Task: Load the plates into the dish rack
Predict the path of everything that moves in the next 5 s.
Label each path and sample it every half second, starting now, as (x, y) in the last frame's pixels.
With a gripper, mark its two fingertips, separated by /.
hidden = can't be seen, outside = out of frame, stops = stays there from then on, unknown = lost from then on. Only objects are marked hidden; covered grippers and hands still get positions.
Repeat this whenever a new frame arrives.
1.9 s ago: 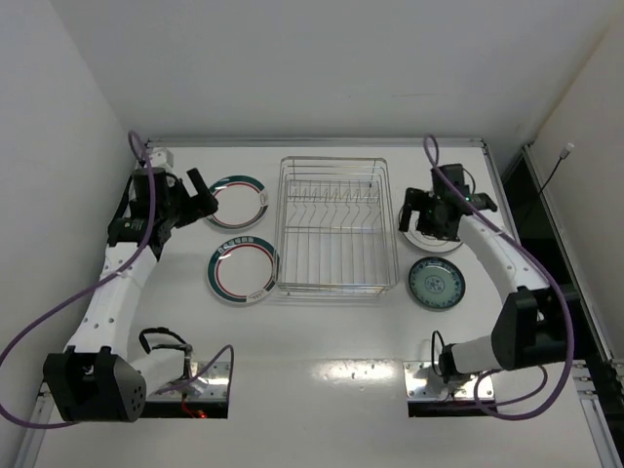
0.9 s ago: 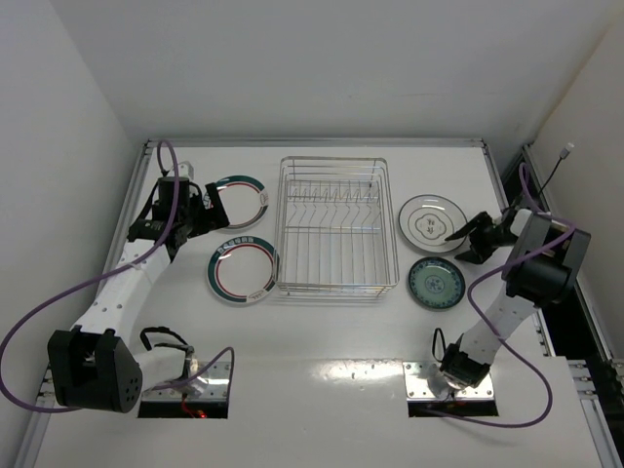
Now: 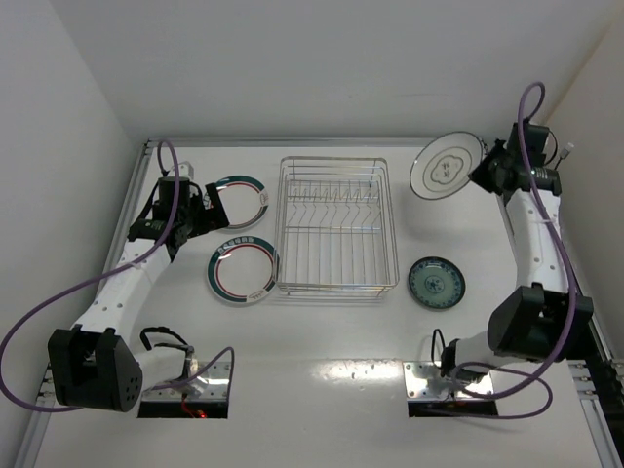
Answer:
white plate with thin dark rim: (448, 166) (409, 171) (382, 176) (380, 182) (375, 186) (369, 190) (364, 194) stops
small blue-green patterned plate: (436, 283) (436, 283) (436, 283) (436, 283) (436, 283) (436, 283) (436, 283) (436, 283) (435, 282) (433, 277) (424, 273)
robot's right gripper: (472, 175)/(472, 175) (429, 171)/(429, 171) (409, 170)/(409, 170) (409, 174)/(409, 174) (404, 175)/(404, 175) (385, 175)/(390, 175) (400, 177)/(430, 180) (446, 273)/(472, 287) (437, 291)/(455, 312) (425, 292)/(436, 310) (428, 297)/(428, 297)

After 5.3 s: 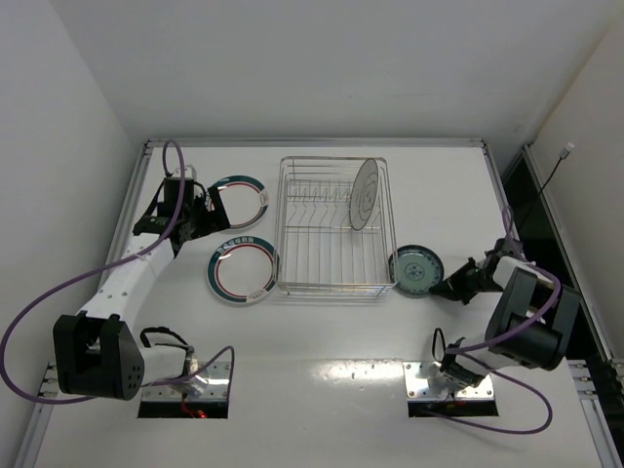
small blue-green patterned plate: (416, 270) (428, 249) (430, 211) (409, 190) (393, 190) (381, 187) (382, 186) (383, 189) (379, 191) (375, 195) (372, 200)
robot's right gripper: (432, 290)/(432, 290) (444, 273)/(444, 273) (453, 230)/(453, 230) (430, 193)/(430, 193) (411, 197)/(411, 197) (394, 186)/(394, 186) (400, 189)/(400, 189) (399, 190)/(399, 190) (390, 195)/(391, 195) (388, 198)/(400, 199) (371, 217)/(393, 217)

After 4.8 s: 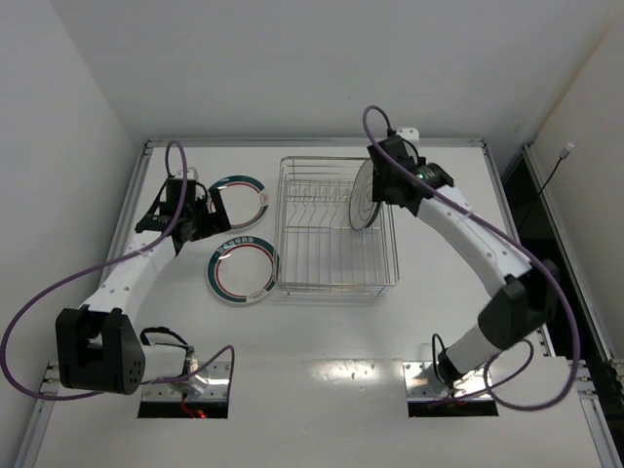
plate with green and red rim: (235, 203) (235, 203) (235, 203) (235, 203) (236, 202) (243, 204) (246, 209) (247, 212) (249, 217) (250, 216) (253, 212)
robot's left gripper: (197, 233)/(228, 224) (196, 239)/(224, 227) (203, 238)/(221, 219) (210, 231)/(224, 214) (221, 228)/(224, 224) (218, 217)/(218, 217) (216, 204)/(216, 204) (216, 204)/(216, 204) (218, 226)/(218, 226) (213, 233)/(221, 223) (219, 230)/(226, 220)
robot's right gripper: (387, 192)/(407, 194) (358, 269)/(378, 265) (356, 261)/(378, 257) (355, 262)/(378, 258) (354, 263)/(377, 258) (354, 263)/(377, 259) (352, 268)/(375, 264) stops

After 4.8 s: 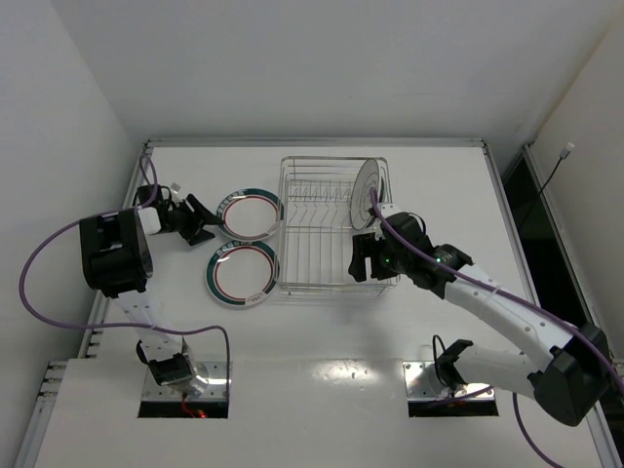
plate with green and red rim: (250, 214) (258, 208) (259, 207) (256, 210) (255, 212) (256, 211) (257, 209) (231, 186) (264, 182) (300, 194) (312, 201)
robot's left gripper: (217, 233)/(224, 223) (229, 222)/(231, 219) (230, 216)/(230, 216) (219, 196)/(219, 196) (212, 218)/(219, 207) (231, 229)/(241, 219) (236, 222)/(236, 222) (192, 201)/(192, 201) (234, 197)/(234, 197) (277, 196)/(277, 196) (283, 208)/(283, 208)
robot's right gripper: (351, 270)/(374, 266) (351, 270)/(374, 266) (352, 269)/(375, 266) (351, 264)/(374, 261) (350, 263)/(373, 259) (349, 263)/(371, 258) (350, 263)/(372, 259) (349, 263)/(371, 259) (347, 253)/(370, 249) (331, 216)/(354, 213) (343, 204)/(343, 204)

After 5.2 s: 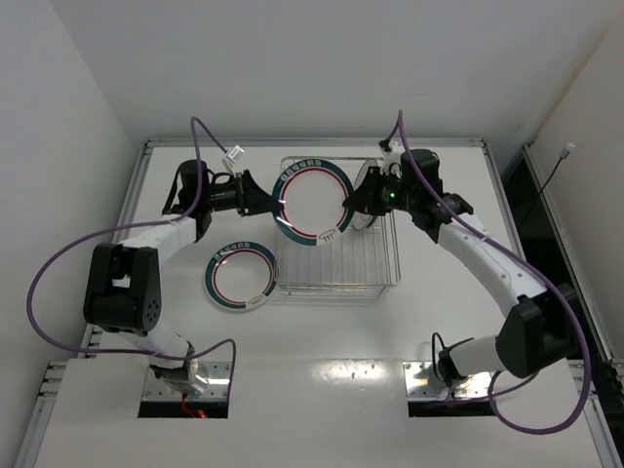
white plate with thin dark rim: (365, 194) (365, 194) (365, 194) (365, 194) (366, 194) (367, 194) (367, 194) (367, 194) (370, 194) (380, 195) (380, 195)
small blue-green patterned plate: (373, 200) (373, 200) (373, 200) (373, 200) (375, 200) (375, 200) (375, 200) (375, 200) (378, 200) (387, 200) (387, 200)
plate with green and red rim: (313, 202) (369, 155) (370, 170) (361, 182) (352, 193) (354, 195) (355, 195) (355, 195) (358, 195) (367, 197) (367, 197)
plate with green and red rim: (241, 276) (241, 276) (241, 276) (241, 276) (241, 276) (241, 276) (241, 276) (241, 276) (245, 271) (248, 252) (234, 236)
wire dish rack: (337, 226) (337, 226) (337, 226) (337, 226) (338, 227) (338, 227) (338, 227) (338, 227) (343, 228) (356, 232) (356, 232)
robot's left gripper: (282, 206)/(285, 205) (255, 205)/(271, 199) (204, 201)/(230, 191) (196, 209)/(222, 197) (191, 212)/(221, 198) (187, 227)/(218, 213) (201, 253)/(225, 235) (211, 258)/(231, 243) (226, 256)/(228, 254) (215, 245)/(215, 245) (199, 223)/(199, 223)
robot's right gripper: (346, 203)/(346, 203) (397, 162)/(397, 162) (393, 170)/(393, 170) (375, 173)/(375, 173) (364, 196)/(368, 195) (365, 199)/(389, 195) (350, 274)/(372, 266) (341, 273)/(363, 266) (341, 273)/(362, 266) (340, 274)/(362, 267) (336, 271)/(359, 263)

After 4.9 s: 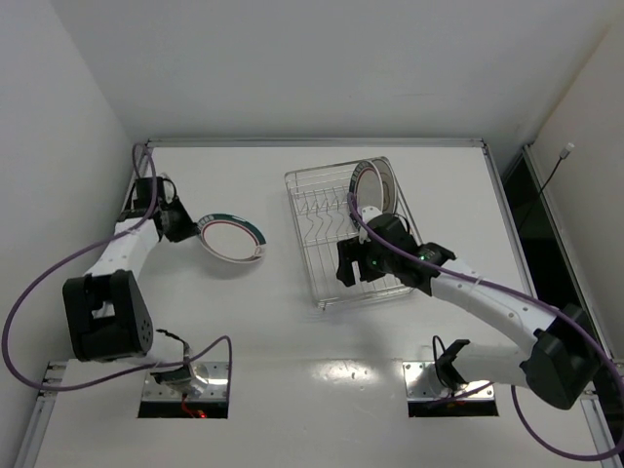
plate with green and red rim: (231, 238) (243, 228) (254, 221) (265, 214) (289, 207) (349, 183) (366, 184) (360, 195) (358, 199) stops
robot's left gripper: (199, 231)/(199, 231) (211, 219)/(211, 219) (215, 204)/(215, 204) (228, 201)/(228, 201) (235, 208)/(239, 205) (231, 218)/(241, 208) (231, 220)/(241, 210) (231, 221)/(242, 211) (231, 222)/(242, 211) stops
robot's right gripper: (339, 275)/(362, 267) (322, 256)/(344, 249) (296, 249)/(312, 247) (292, 236)/(307, 239) (301, 230)/(301, 230) (373, 187)/(373, 187) (390, 196)/(390, 196) (375, 204)/(376, 204) (373, 195)/(400, 195) (411, 233)/(442, 235) (415, 269)/(442, 273)

